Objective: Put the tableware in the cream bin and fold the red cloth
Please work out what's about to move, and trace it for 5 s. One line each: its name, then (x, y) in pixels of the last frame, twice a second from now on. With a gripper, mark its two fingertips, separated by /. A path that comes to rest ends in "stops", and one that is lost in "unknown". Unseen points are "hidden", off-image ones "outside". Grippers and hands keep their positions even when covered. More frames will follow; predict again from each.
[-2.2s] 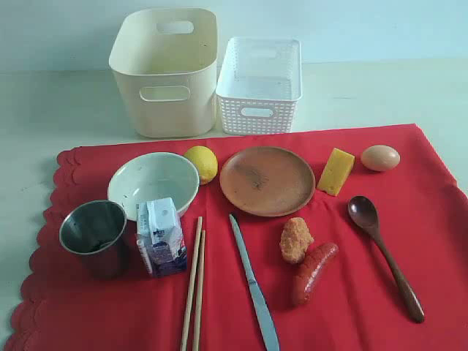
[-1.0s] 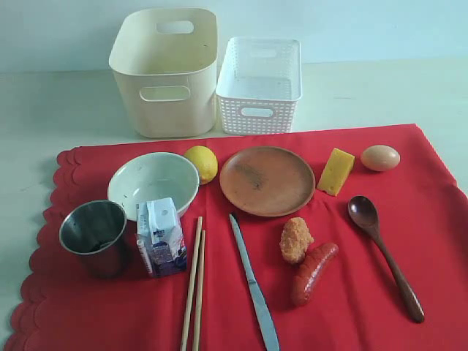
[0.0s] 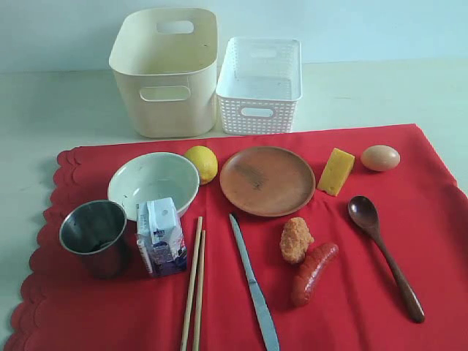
brown egg: (380, 158) (380, 158) (380, 158) (380, 158) (380, 158) (380, 158) (380, 158) (381, 158) (381, 157) hidden (371, 127)
black robot gripper: outside outside outside outside (440, 111)/(440, 98) (408, 119)/(406, 107) (385, 126)/(393, 128) (377, 137)/(385, 147) (372, 149)/(377, 165) (369, 154)/(373, 174) (357, 130)/(367, 140)

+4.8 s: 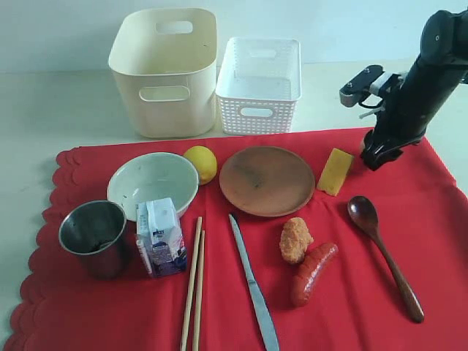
brown egg: (379, 146) (358, 98) (295, 63) (277, 66) (273, 77) (270, 88) (272, 85) (276, 78) (280, 78) stops
black robot gripper: (368, 147)/(373, 167) (340, 105)/(357, 100) (276, 72)/(297, 64) (259, 74)/(280, 68) (258, 85)/(277, 80) (256, 95)/(274, 93) (267, 79)/(293, 70) (282, 56)/(317, 39) (312, 104)/(351, 85) (333, 150)/(380, 128) (325, 162)/(372, 145)

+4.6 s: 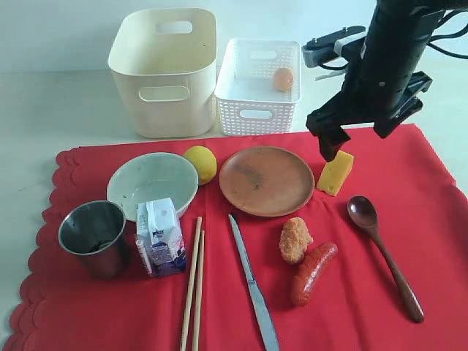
yellow cheese wedge: (336, 172) (334, 173) (332, 174) (332, 175) (337, 164) (335, 116) (316, 64) (286, 44) (253, 72) (253, 89) (255, 103)
black robot gripper: (328, 159)/(382, 135) (324, 162)/(368, 148) (319, 165)/(355, 161) (318, 165)/(348, 164) (323, 151)/(351, 148) (322, 100)/(352, 94) (304, 47)/(333, 41) (276, 27)/(300, 23) (242, 58)/(263, 54) (242, 77)/(262, 73) (244, 94)/(264, 89)

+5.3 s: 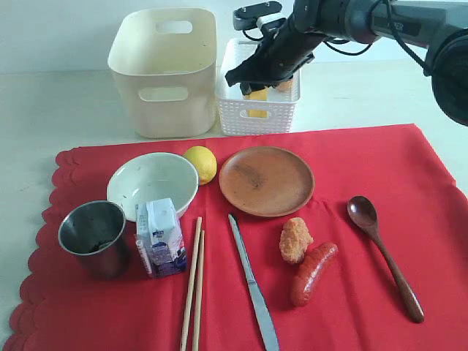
black robot gripper: (244, 94)/(266, 88) (244, 62)/(271, 54) (253, 53)/(282, 45) (235, 49)/(264, 42) (204, 69)/(235, 59) (173, 121)/(206, 101) (150, 163)/(185, 136) (150, 198)/(181, 173) (153, 221)/(176, 193) (158, 241)/(172, 210) (159, 249)/(171, 218)

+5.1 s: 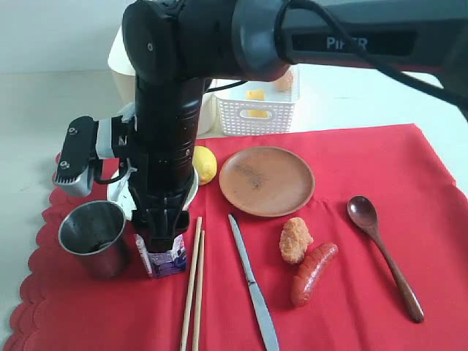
blue and white milk carton: (161, 238) (162, 238) (171, 247) (164, 171) (205, 80) (268, 21) (274, 40) (274, 66) (274, 82) (278, 81) (280, 78)
black robot gripper: (159, 250)/(171, 219) (162, 251)/(168, 228) (173, 253)/(175, 233) (179, 191)/(168, 175) (210, 109)/(204, 91) (260, 26)/(265, 16) (263, 54)/(266, 38) (260, 86)/(264, 67) (260, 102)/(263, 81) (261, 105)/(260, 81) (266, 78)/(263, 56)

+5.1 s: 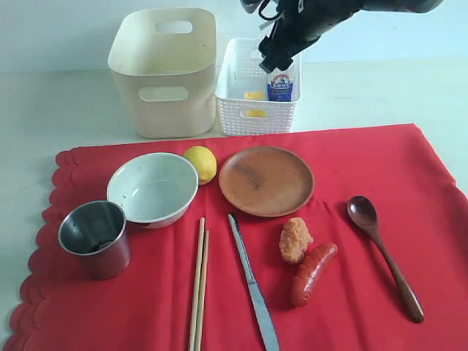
black robot gripper: (267, 71)/(263, 50) (280, 34)/(297, 32) (290, 32)/(316, 22) (295, 54)/(340, 29) (299, 60)/(348, 40) (323, 70)/(381, 63) (342, 101)/(410, 110) (343, 202)/(415, 228) (345, 237)/(405, 251) (343, 258)/(399, 266) (340, 278)/(393, 281)

